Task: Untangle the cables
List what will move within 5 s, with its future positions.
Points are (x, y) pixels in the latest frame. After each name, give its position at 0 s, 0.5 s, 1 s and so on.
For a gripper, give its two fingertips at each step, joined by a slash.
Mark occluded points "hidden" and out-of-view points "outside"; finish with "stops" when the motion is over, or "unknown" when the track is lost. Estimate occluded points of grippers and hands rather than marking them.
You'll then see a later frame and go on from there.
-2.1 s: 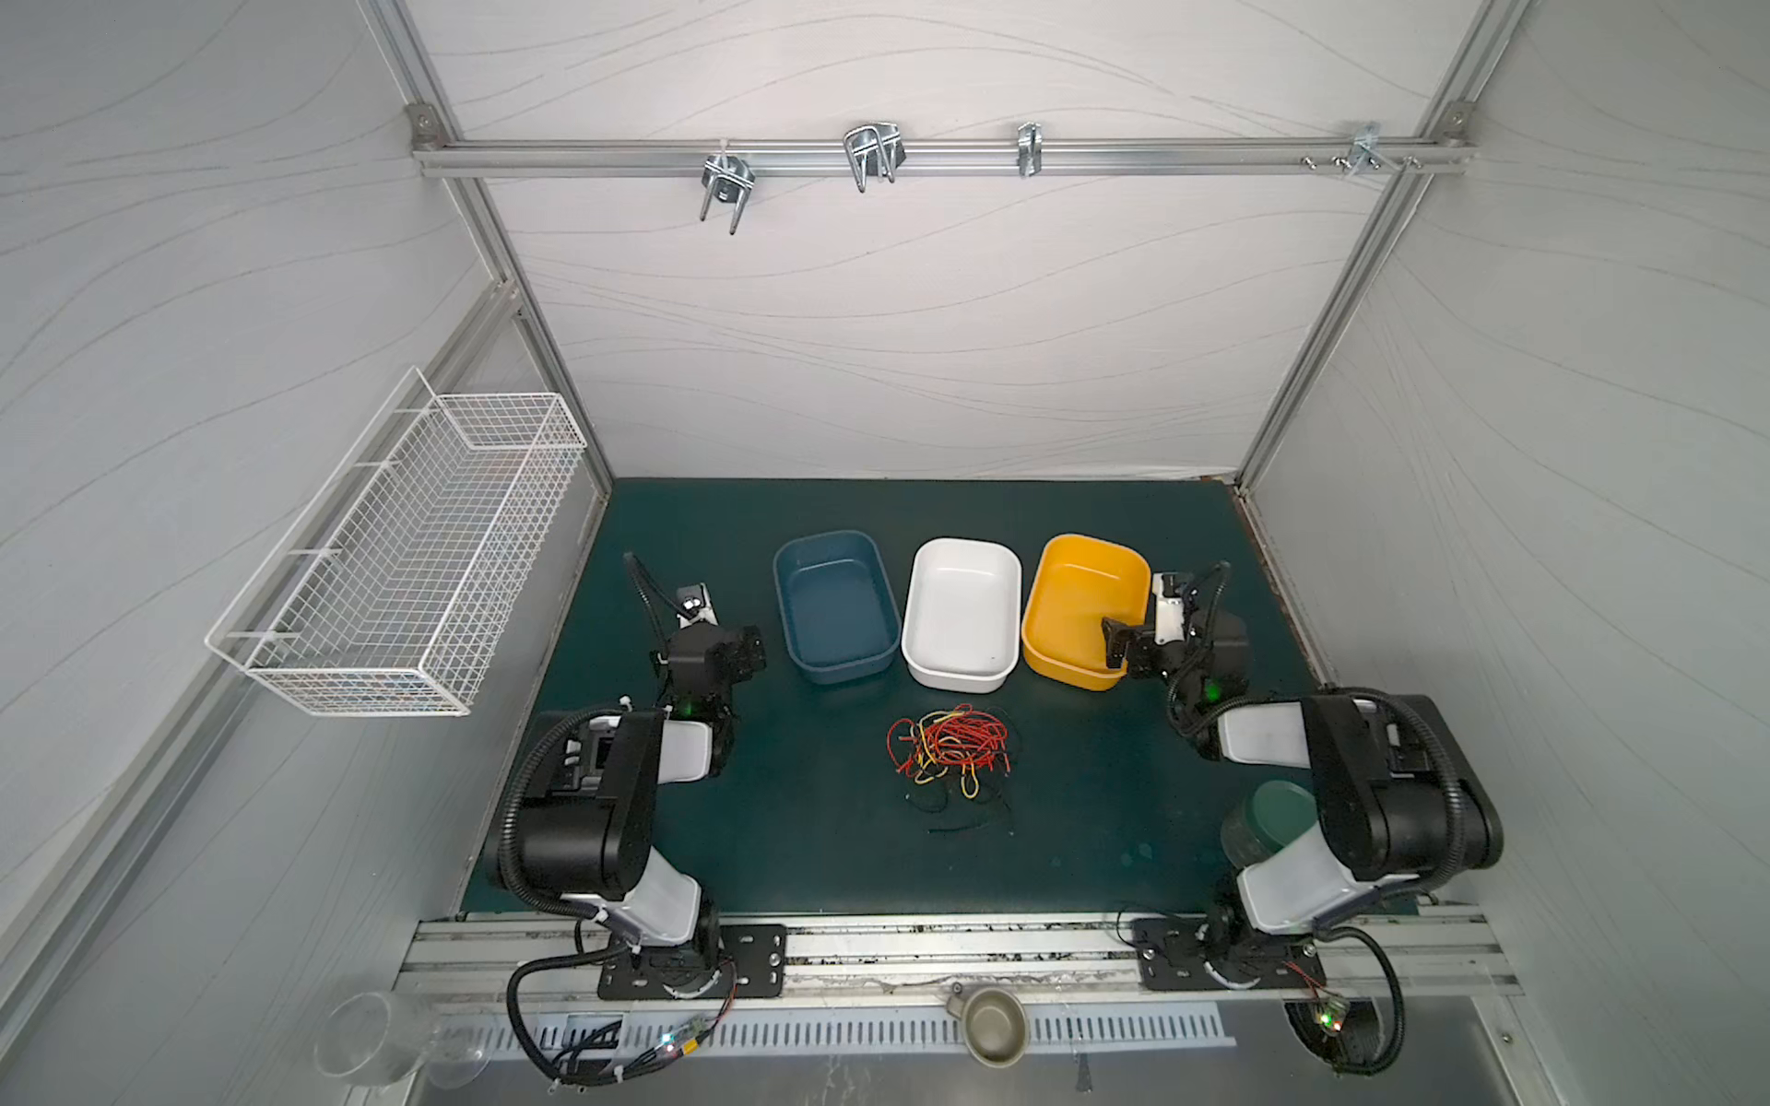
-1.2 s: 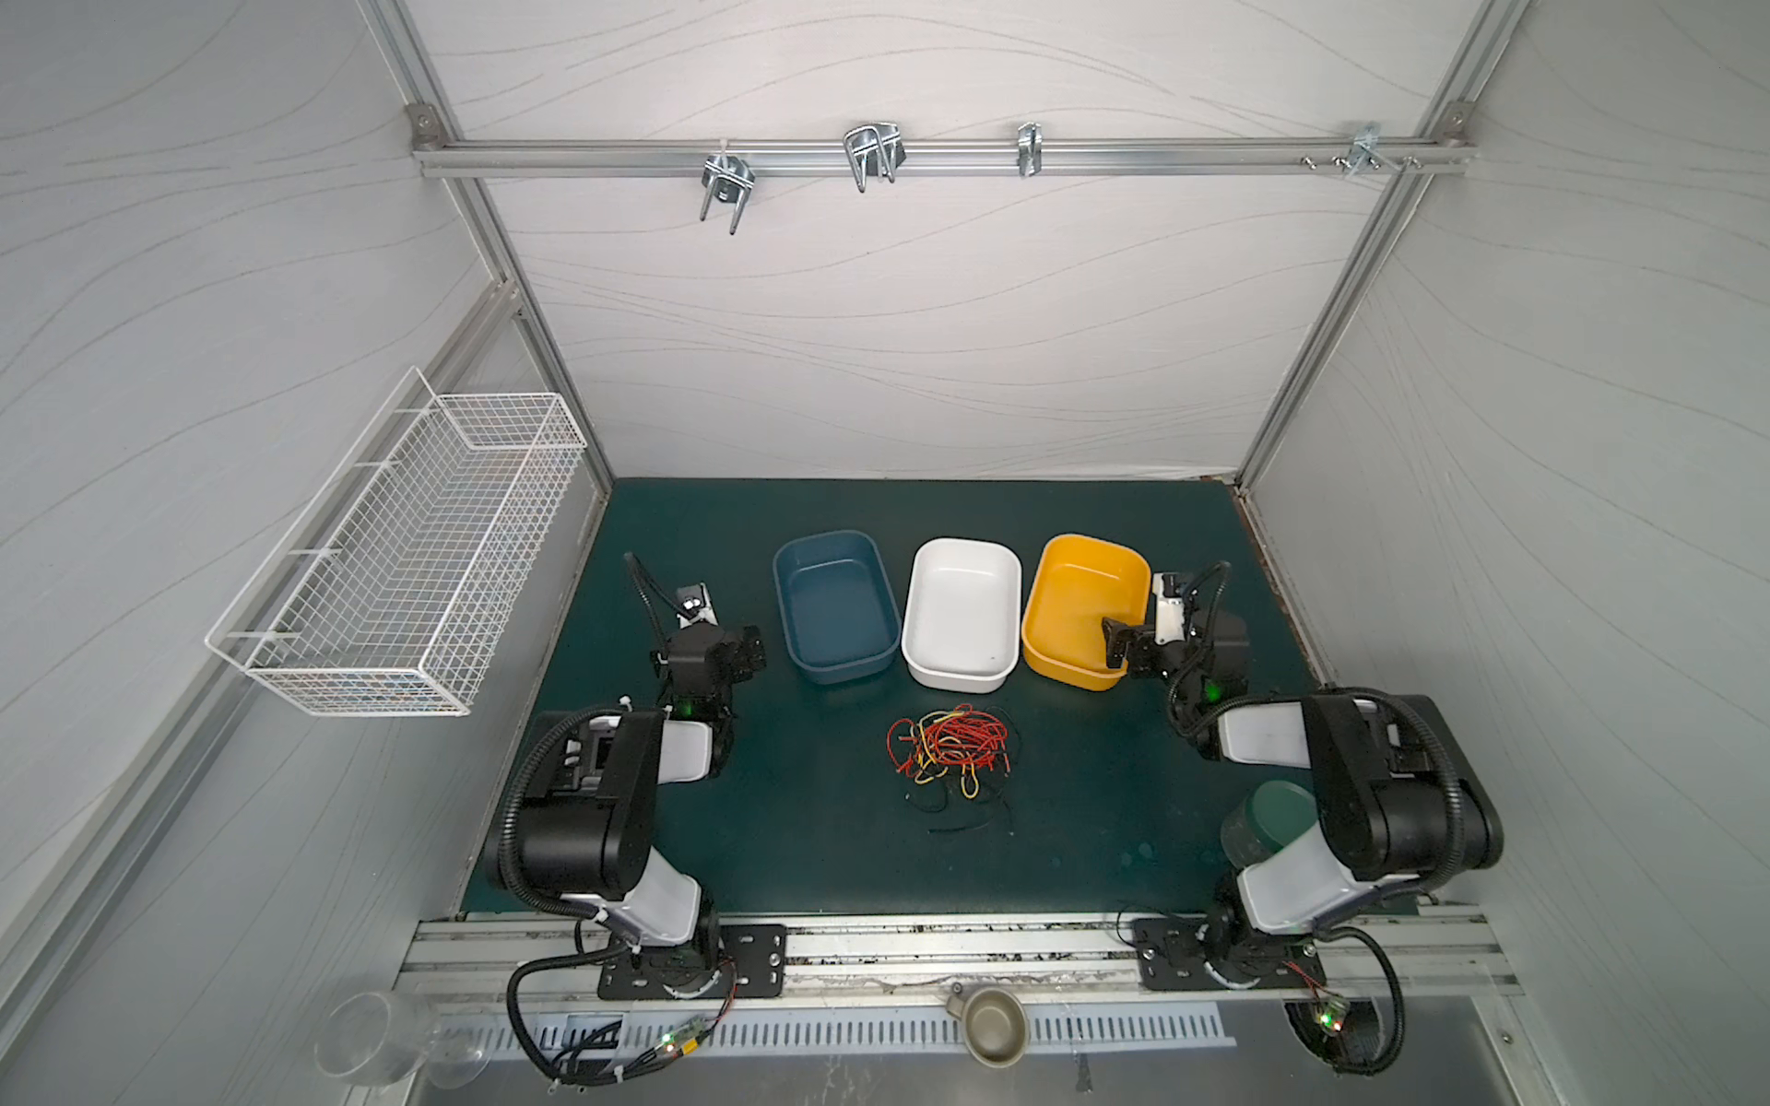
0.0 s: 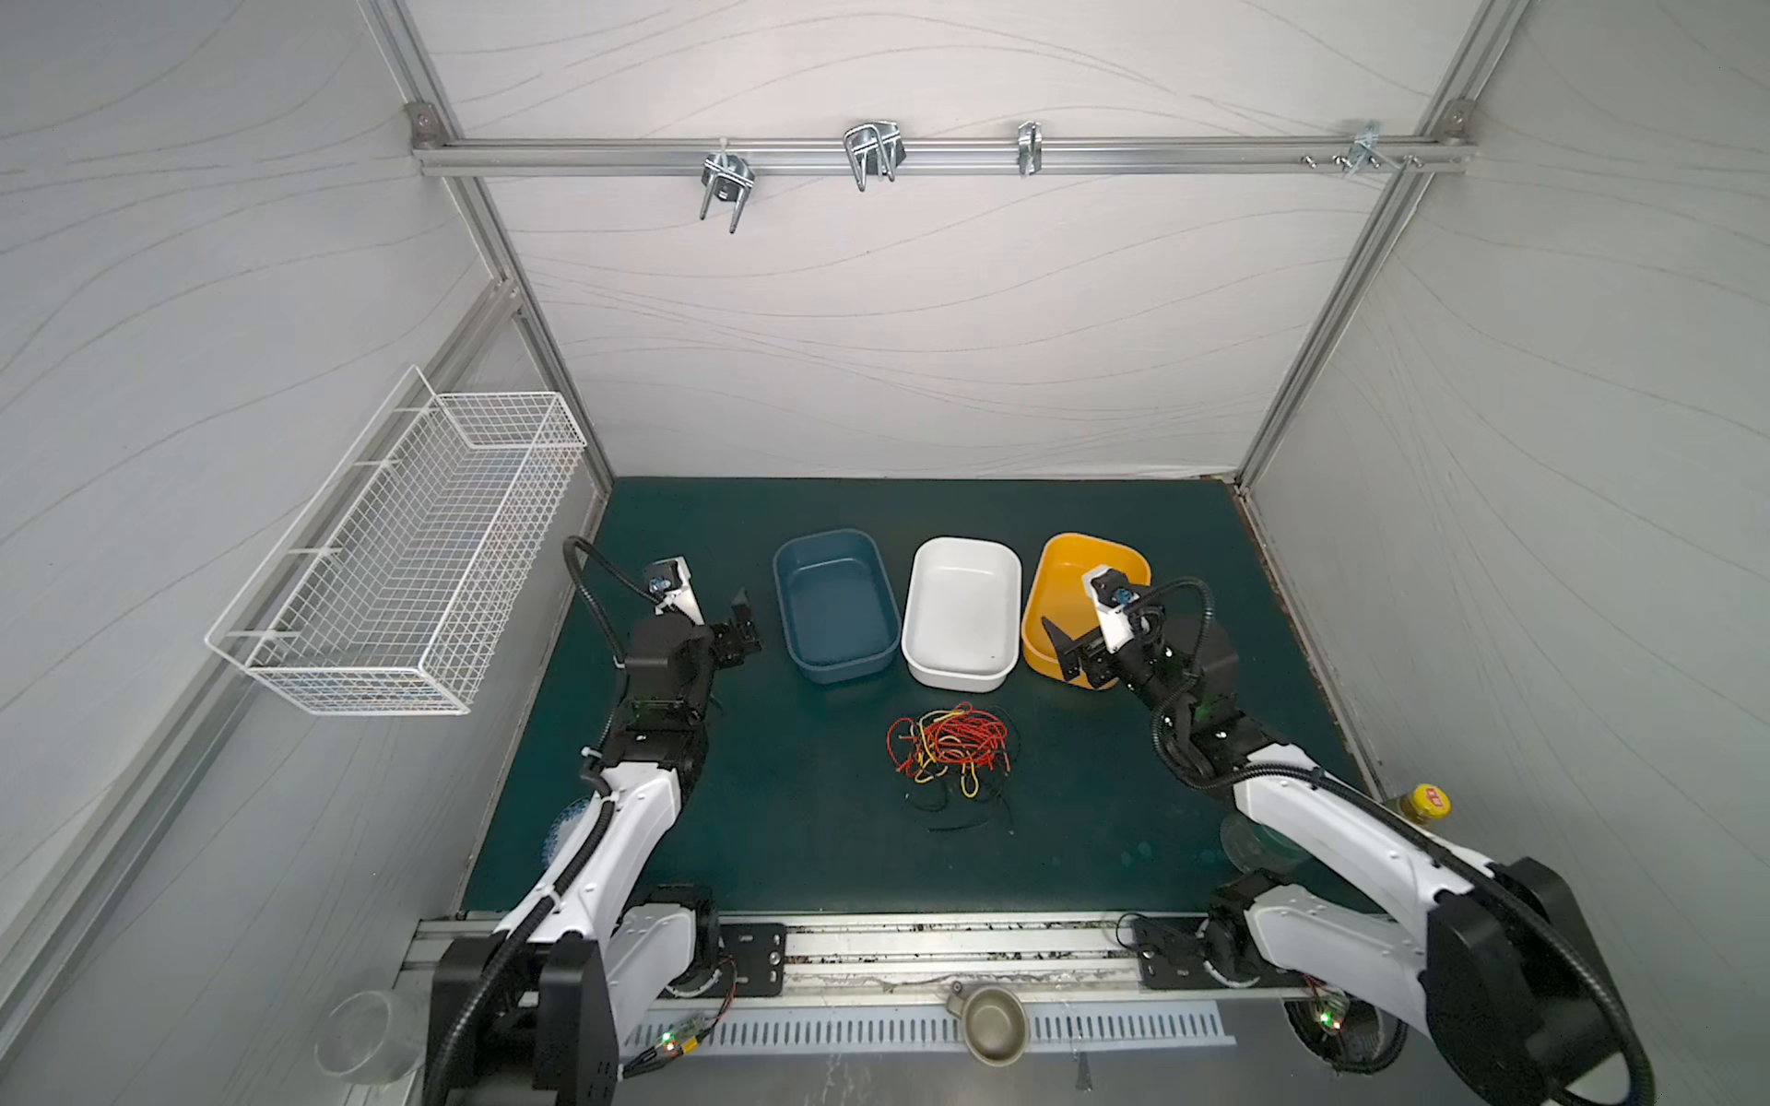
red cable: (965, 744) (965, 744) (965, 744) (965, 744) (965, 744) (960, 740) (953, 735) stops
left gripper: (741, 594)/(758, 641) (727, 594)/(755, 636) (788, 661)/(802, 705) (808, 667)/(816, 713) (828, 673)/(830, 720) (851, 688)/(850, 736) (873, 705)/(872, 754) (896, 722)/(893, 771) (909, 732)/(904, 774) (913, 749)/(907, 776) (906, 762)/(903, 776)
right gripper: (1043, 619)/(1067, 677) (1092, 575)/(1112, 653) (1021, 611)/(1054, 664) (1007, 668)/(1029, 720) (993, 724)/(1003, 777) (986, 731)/(994, 781) (981, 725)/(988, 772) (976, 719)/(982, 763) (952, 721)/(960, 751) (940, 727)/(946, 740) (965, 722)/(968, 733)

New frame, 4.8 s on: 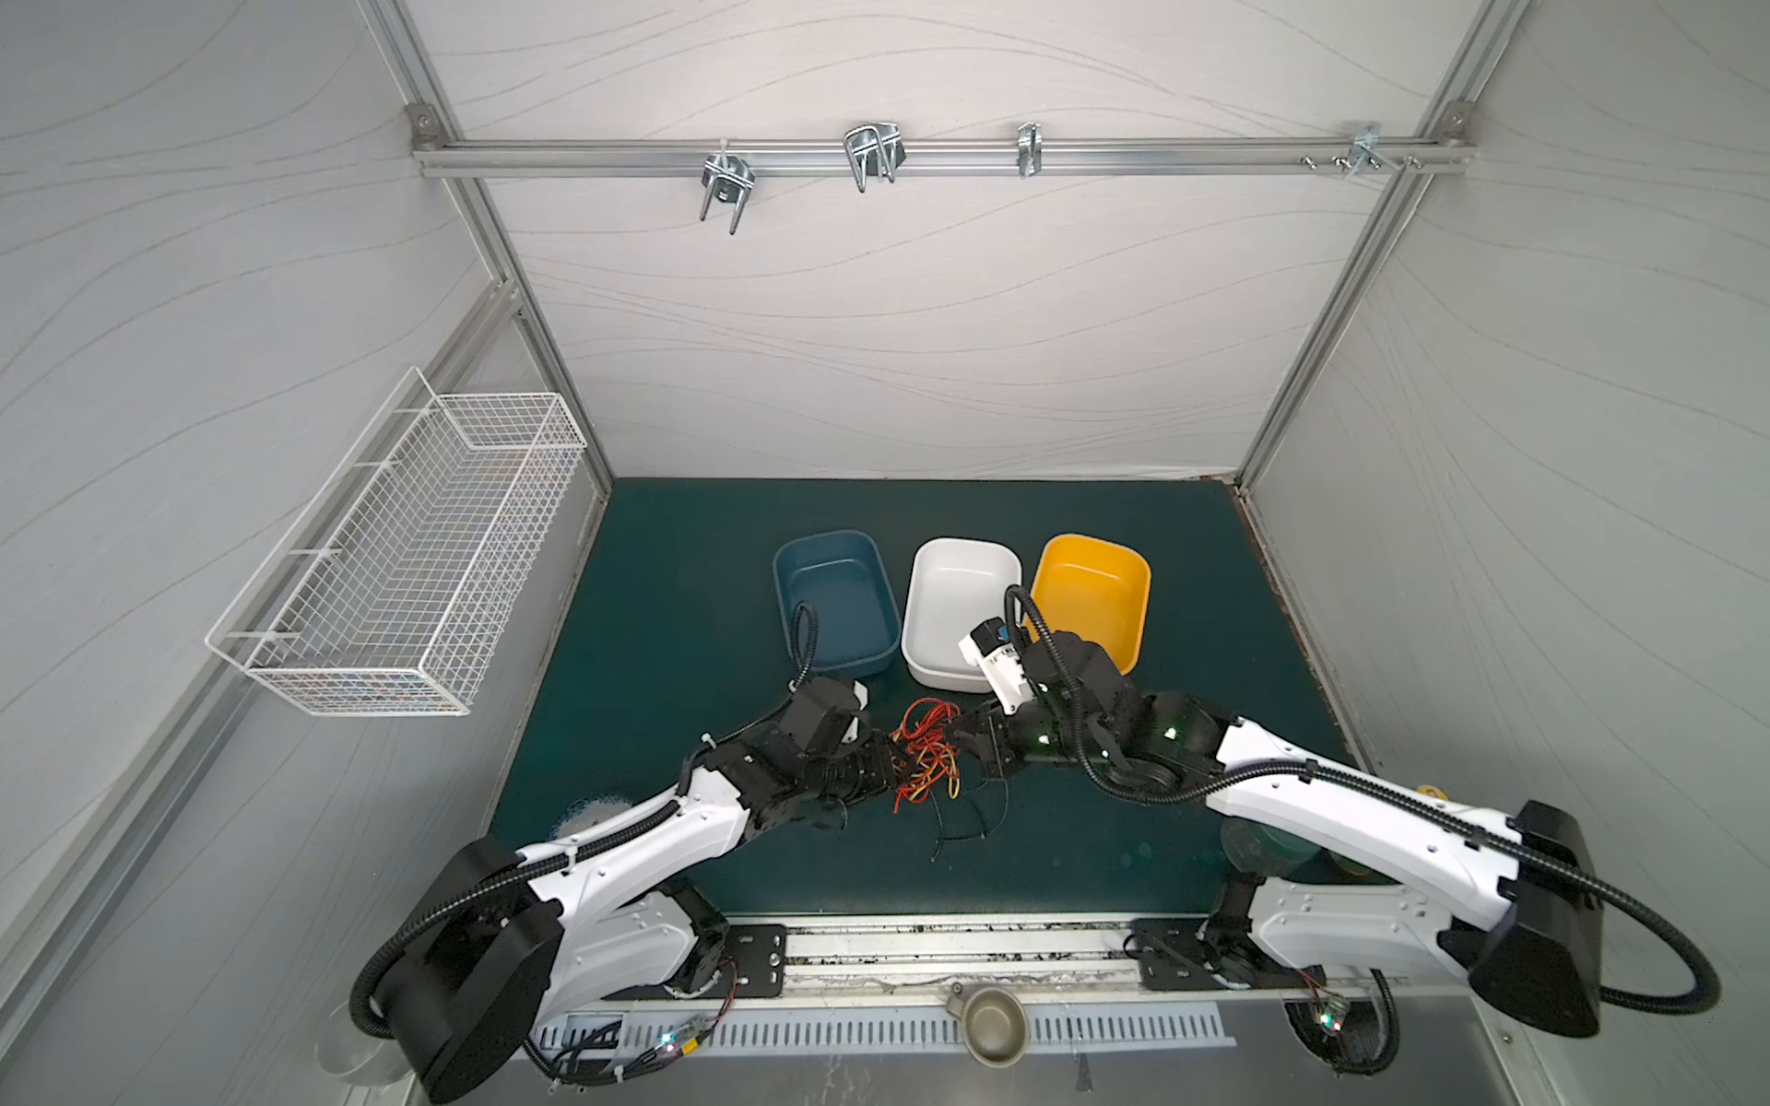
black cable: (951, 791) (950, 795) (946, 799) (944, 797) (948, 795) (951, 794) (951, 794) (951, 794) (951, 794) (965, 780) (1008, 755)
red cable: (932, 738) (952, 735) (964, 746) (959, 754) (960, 761) (962, 770) (959, 776) stops
right gripper: (951, 727)/(954, 738) (986, 719)/(989, 731) (1013, 734)/(1016, 750) (1005, 741)/(1009, 765) (996, 740)/(1003, 778) (991, 738)/(1003, 784) (983, 743)/(997, 789) (975, 755)/(989, 791) (971, 760)/(981, 780) (997, 745)/(1001, 757) (1079, 695)/(1082, 703)

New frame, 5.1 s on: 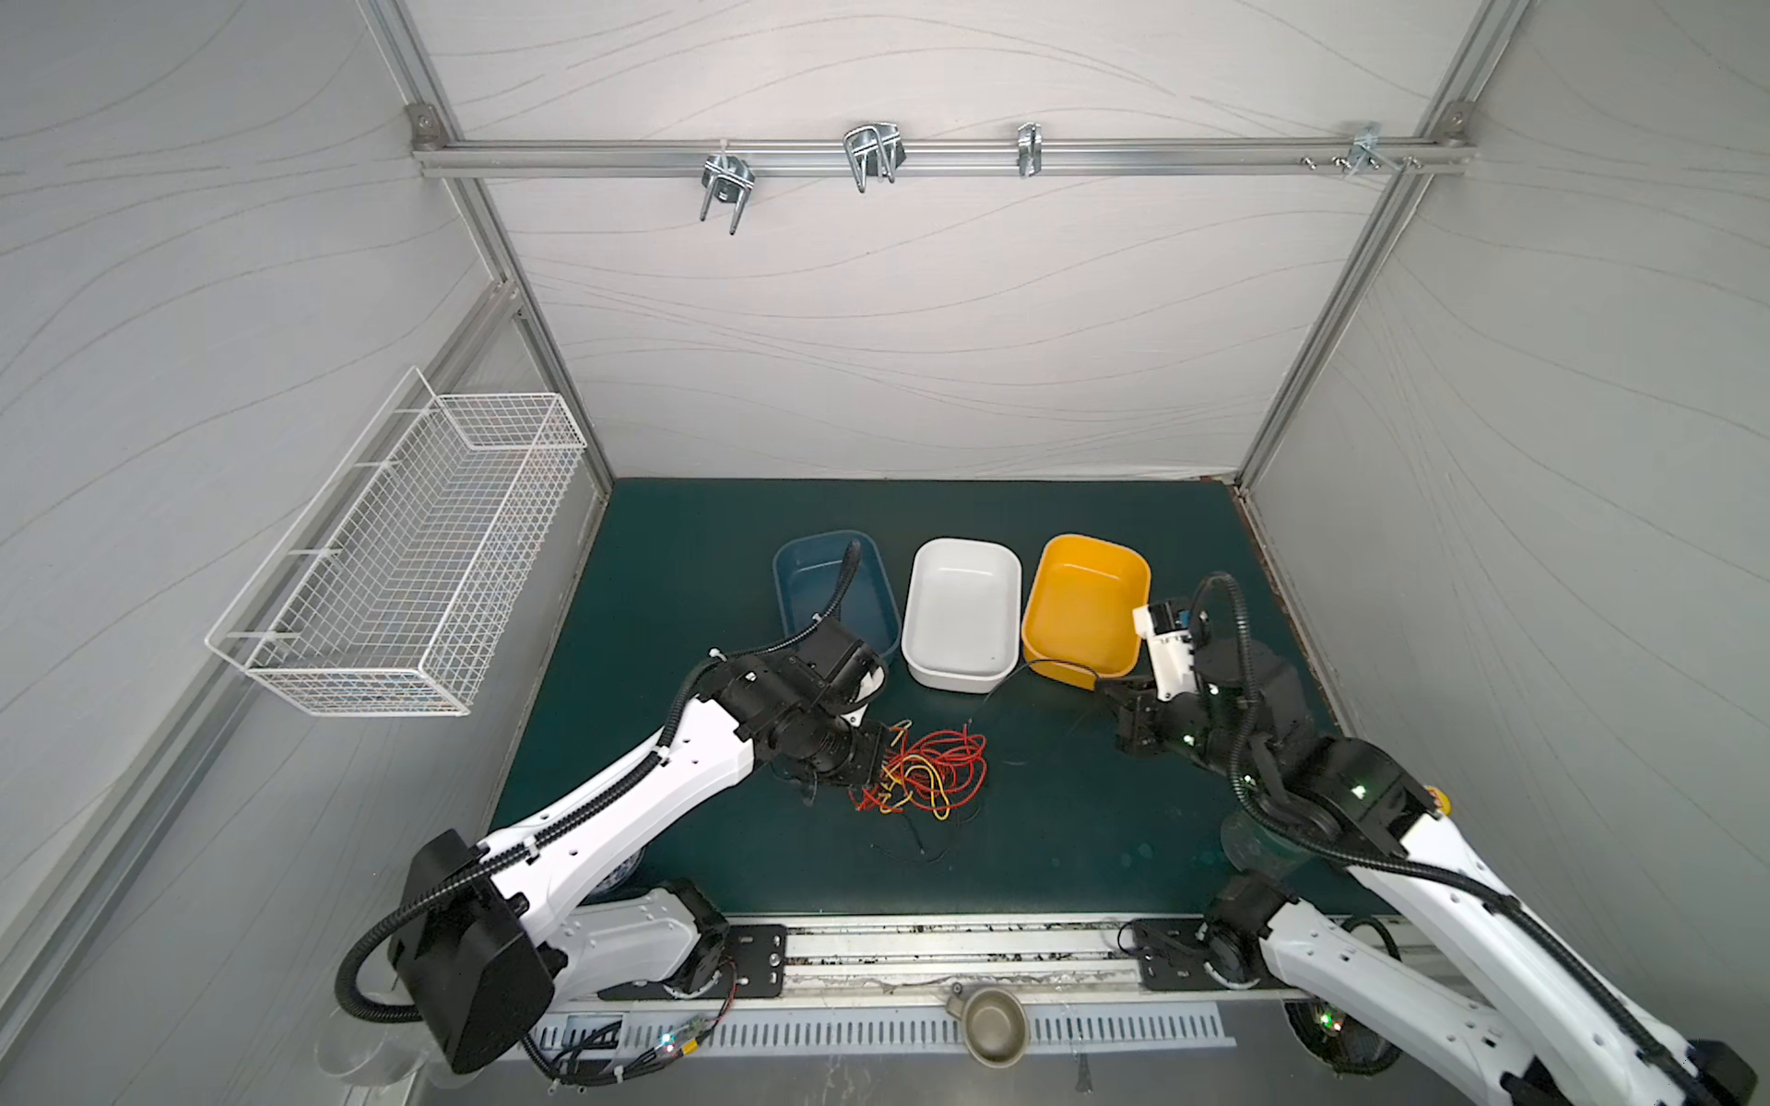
black cable: (1018, 749) (1098, 662) (1102, 609) (1022, 569) (974, 571) (976, 580) (976, 596) (967, 598) (967, 611) stops
black cable: (960, 788) (946, 786) (943, 780) (943, 774) (929, 761) stops
red cable: (924, 766) (910, 768) (902, 761) (898, 749) (881, 736) stops
red cable: (946, 771) (925, 781) (916, 772) (910, 760) (892, 747) (881, 741) stops
yellow cable: (904, 774) (881, 774) (870, 767) (867, 754) (851, 739) stops
left gripper: (877, 760)/(871, 771) (868, 758)/(860, 767) (864, 752)/(856, 761) (861, 746)/(853, 755) (846, 740)/(838, 749) stops
right gripper: (1098, 683)/(1101, 691) (1172, 639)/(1175, 647) (1162, 586)/(1164, 594) (1065, 531)/(1068, 539) (1018, 513)/(1021, 521) (1012, 538)/(1017, 544) (999, 572)/(1005, 578) (974, 572)/(981, 575) (963, 594)/(972, 597) (965, 609)/(973, 612) (963, 602)/(993, 607)

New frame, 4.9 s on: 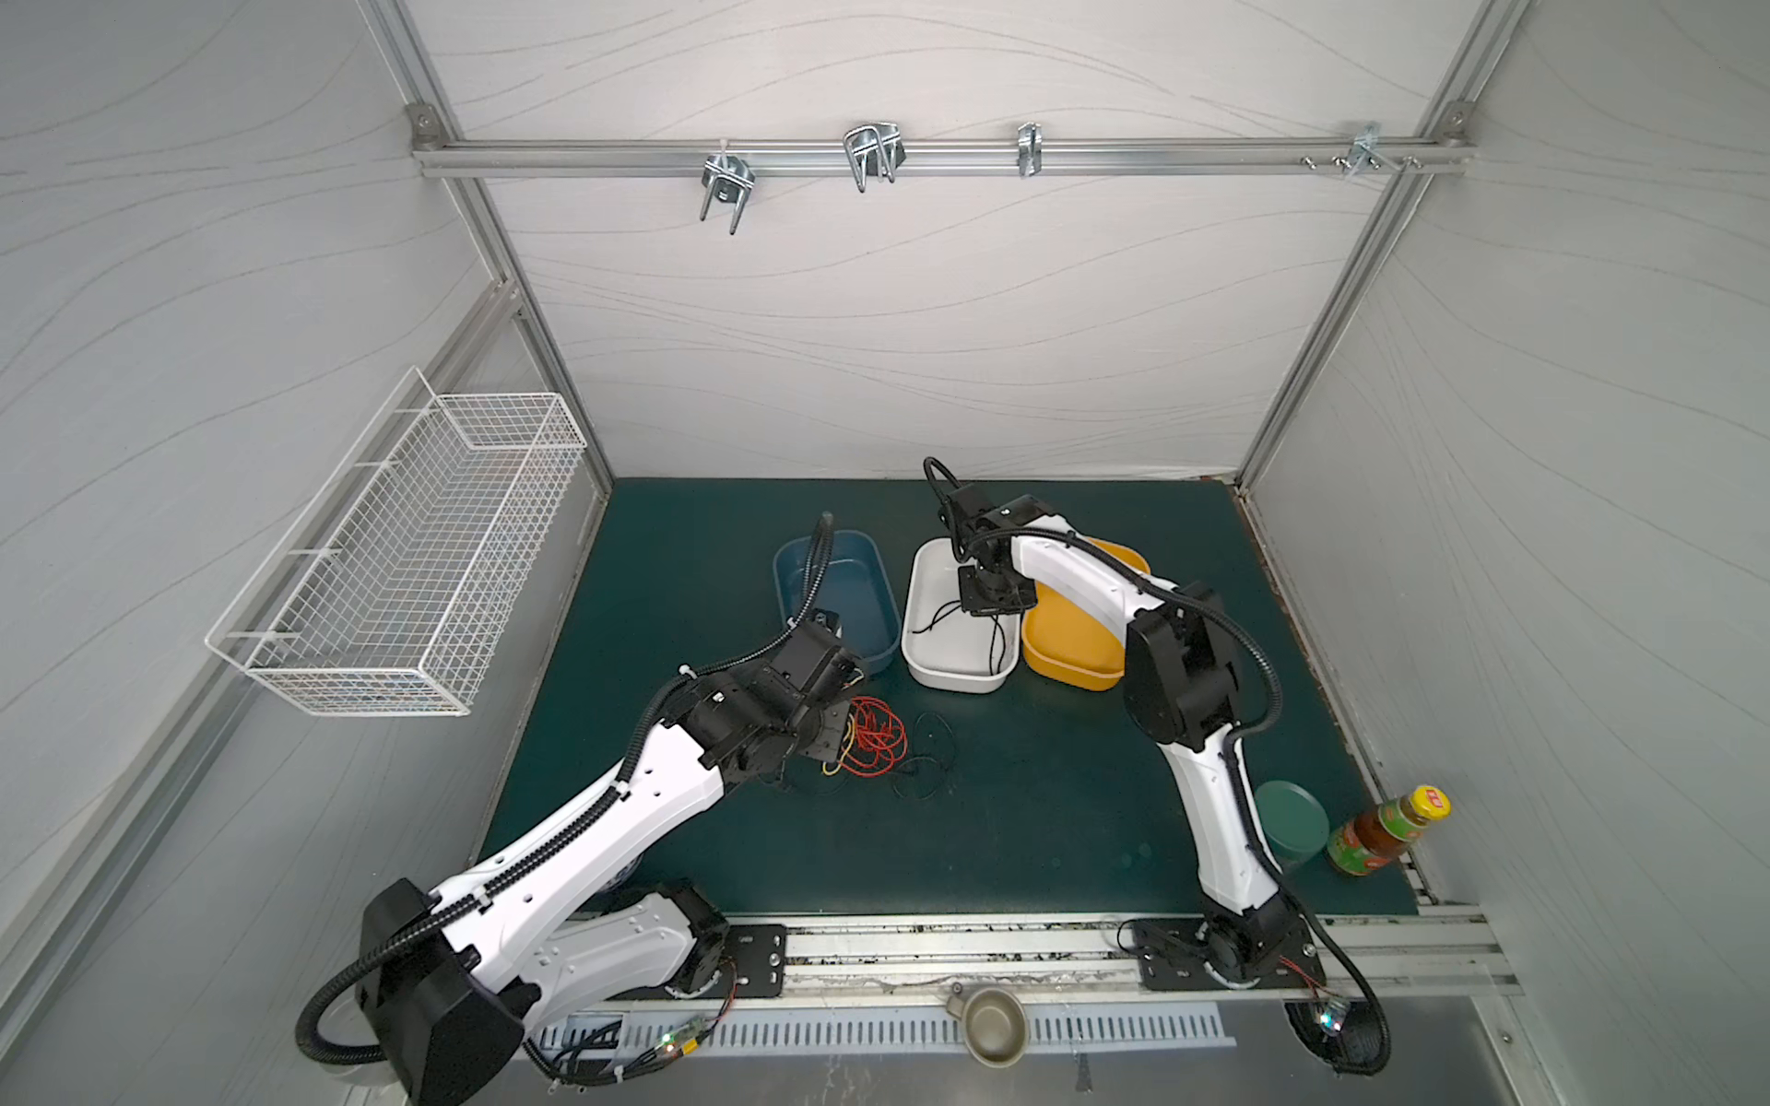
red cable: (868, 735) (871, 738) (910, 735) (910, 731) (894, 728) (882, 721) stops
red cable: (877, 744) (880, 747) (918, 744) (920, 741) (908, 741) stops
yellow cable: (838, 733) (841, 735) (882, 727) (882, 720) (869, 714) (859, 707) stops
right gripper: (962, 608)/(990, 614) (968, 575)/(1004, 578) (1029, 664)/(1048, 702) (983, 767)/(1009, 806) (967, 777)/(988, 816) (967, 768)/(982, 806) (968, 770)/(978, 801) (988, 762)/(999, 798) (1022, 747)/(1037, 795) (1026, 749)/(1048, 802) (995, 739)/(1012, 781)

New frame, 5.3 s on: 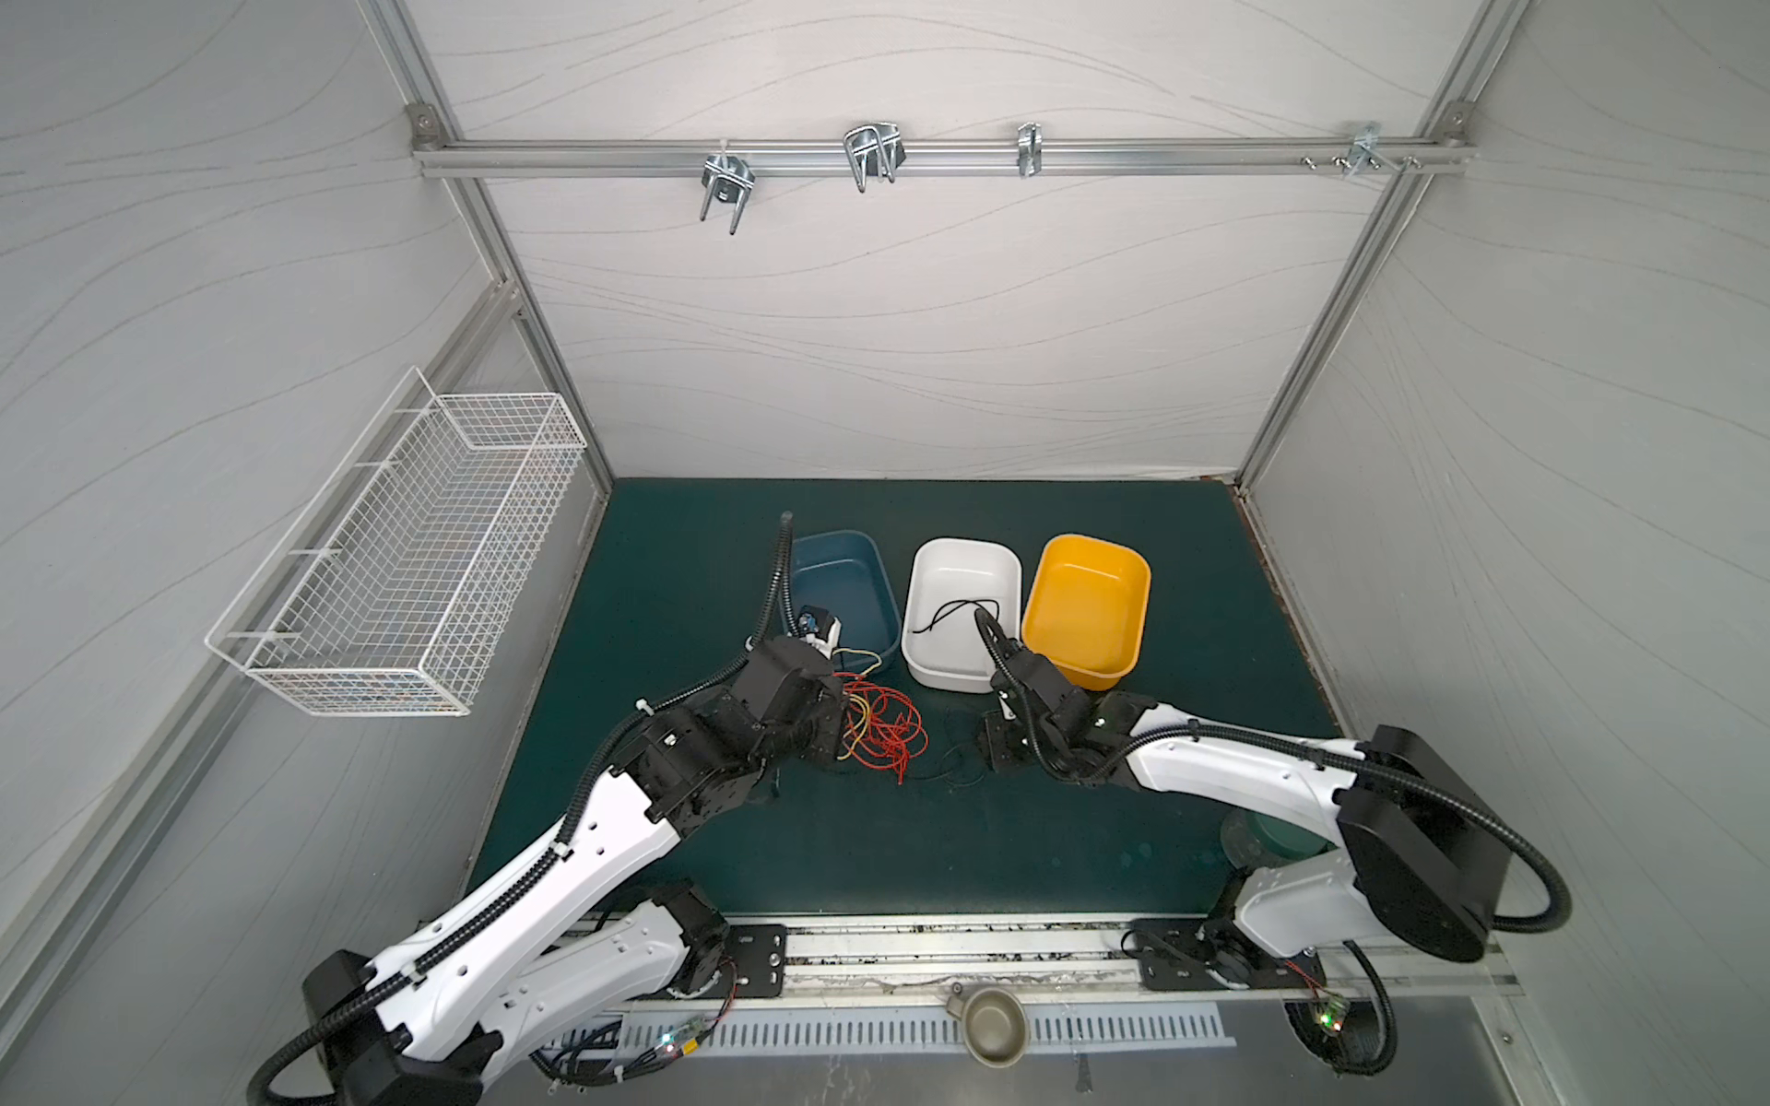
black cable: (949, 752) (949, 752) (984, 739) (1030, 724) (1050, 726) (1014, 715) (962, 686) (940, 655) (949, 644) (965, 633) (961, 615)
red cable: (880, 719) (880, 719) (880, 719) (877, 721) (877, 722) (880, 727) (890, 738) (916, 735) (936, 735) (940, 730) (925, 750)
red cable: (899, 741) (899, 741) (908, 739) (961, 743) (1001, 763) (969, 761) (930, 748) (933, 737) (945, 738) (949, 733) (933, 725)
yellow cable: (855, 708) (855, 708) (855, 708) (855, 708) (855, 708) (858, 711) (867, 723) (893, 728) (914, 734) (918, 727) (902, 745)
left gripper: (841, 738)/(832, 749) (841, 738)/(832, 749) (841, 738)/(832, 749) (841, 738)/(832, 749) (841, 738)/(832, 749) (844, 740)/(836, 751) (853, 746)/(845, 757) (884, 734)/(876, 745) (905, 729)/(897, 740) (904, 727)/(896, 738) (888, 745)/(880, 756)
right gripper: (976, 733)/(990, 769) (983, 748)/(990, 764) (1024, 743)/(1028, 754) (1072, 712)/(1075, 723) (1072, 678)/(1074, 687) (1024, 653)/(1027, 661) (967, 631)/(970, 639) (951, 612)/(954, 620) (974, 601)/(977, 609) (1009, 572)/(1012, 581) (996, 557)/(998, 565)

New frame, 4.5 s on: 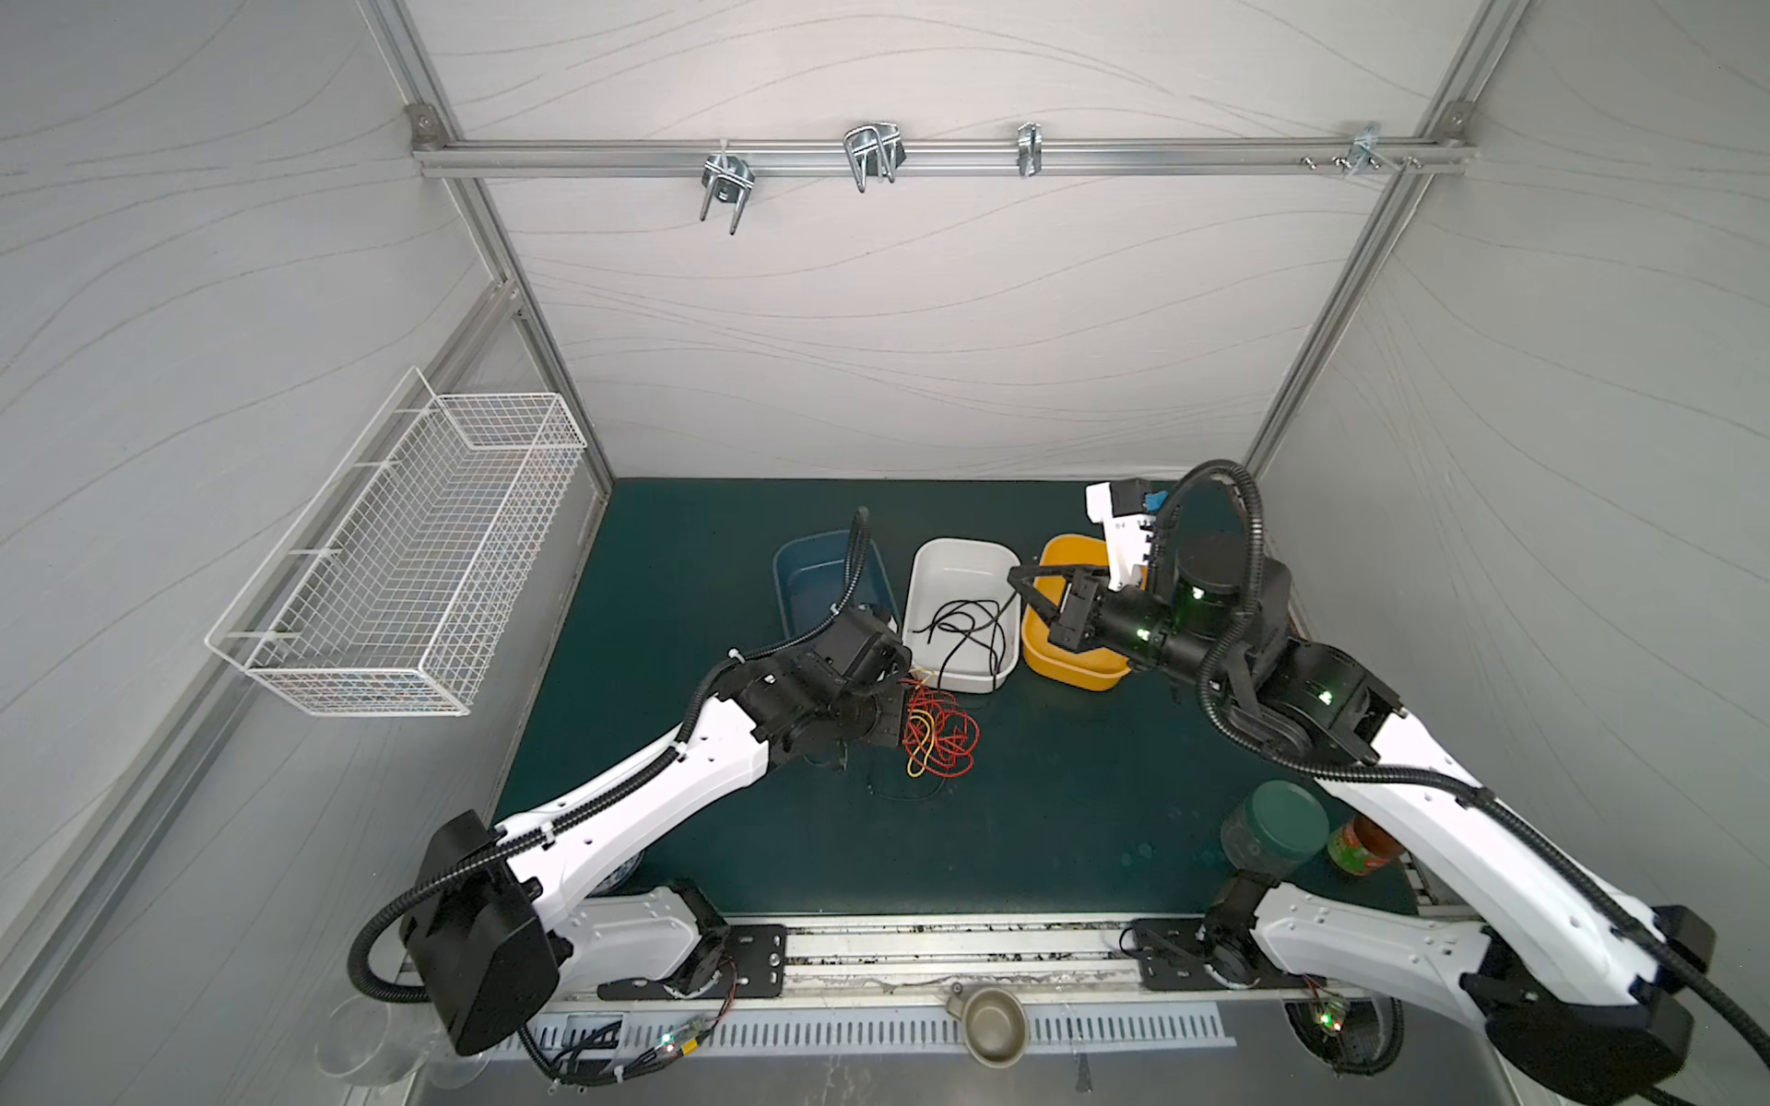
red cable: (940, 730) (925, 750) (908, 760) (889, 740) (884, 737) (882, 738) (882, 738) (882, 738) (884, 747) (886, 756) (896, 764)
red cable: (949, 733) (933, 725) (922, 722) stops
yellow cable: (918, 727) (902, 745) (888, 748) (870, 727) (864, 722) (863, 722) (862, 722) (860, 722) (862, 729) (864, 736) (872, 747)
left gripper: (904, 727)/(896, 738) (888, 745)/(880, 756) (876, 754)/(868, 765) (854, 748)/(846, 759) (848, 747)/(839, 758) (846, 747)/(838, 758) (847, 747)/(838, 758) (849, 749)/(841, 760) (852, 754)/(844, 765) stops
right gripper: (1009, 572)/(1012, 581) (996, 557)/(998, 565) (986, 554)/(989, 563) (973, 576)/(976, 584) (967, 592)/(971, 601) (965, 598)/(971, 613) (969, 601)/(982, 631) (946, 688)/(968, 719) (943, 699)/(962, 730) stops

